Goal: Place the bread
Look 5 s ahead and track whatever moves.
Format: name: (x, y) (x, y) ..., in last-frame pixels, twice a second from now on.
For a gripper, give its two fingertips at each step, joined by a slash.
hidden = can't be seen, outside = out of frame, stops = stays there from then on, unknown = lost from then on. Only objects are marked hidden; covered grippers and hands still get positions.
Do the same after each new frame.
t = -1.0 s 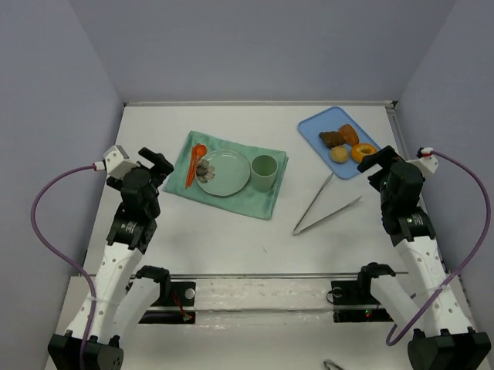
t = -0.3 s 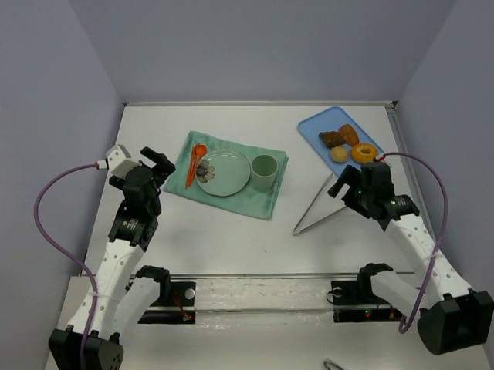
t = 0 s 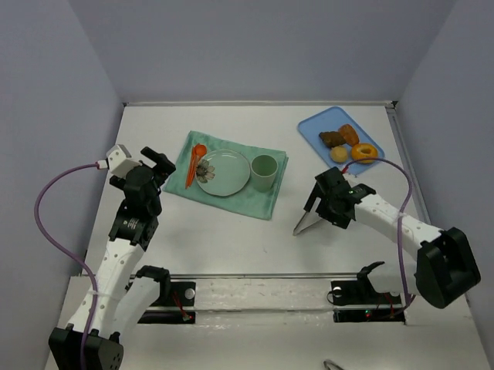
metal tongs: (322, 208) (321, 206) (323, 205) (333, 200) (331, 176) (335, 167) (338, 169) (339, 168) (343, 164) (318, 151) (236, 170)
round yellow bread bun: (339, 154) (339, 154) (339, 154) (340, 154) (340, 154) hidden (340, 153) hidden (344, 143) (299, 116) (205, 158)
robot's right gripper: (309, 211)/(332, 222) (304, 210)/(326, 221) (311, 209)/(322, 215) (325, 207)/(328, 209) (324, 181)/(329, 183) (326, 172)/(340, 176) (334, 175)/(348, 180) (334, 176)/(346, 180) (337, 172)/(343, 174) (317, 160)/(323, 160) (242, 178)/(246, 174)

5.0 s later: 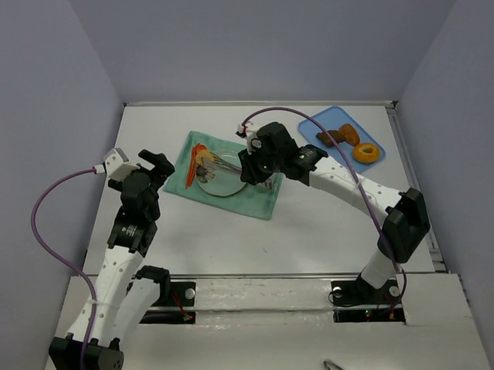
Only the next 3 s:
metal tongs: (236, 170) (241, 175) (257, 160) (296, 148) (315, 198) (323, 220) (323, 220)
round yellow bread bun: (205, 158) (222, 169) stops
robot's right gripper: (242, 178)/(246, 174) (244, 185)/(254, 177) (244, 173)/(253, 167) (304, 155)/(314, 156) (314, 211)/(324, 215) (308, 214)/(332, 225) (326, 176)/(352, 189)

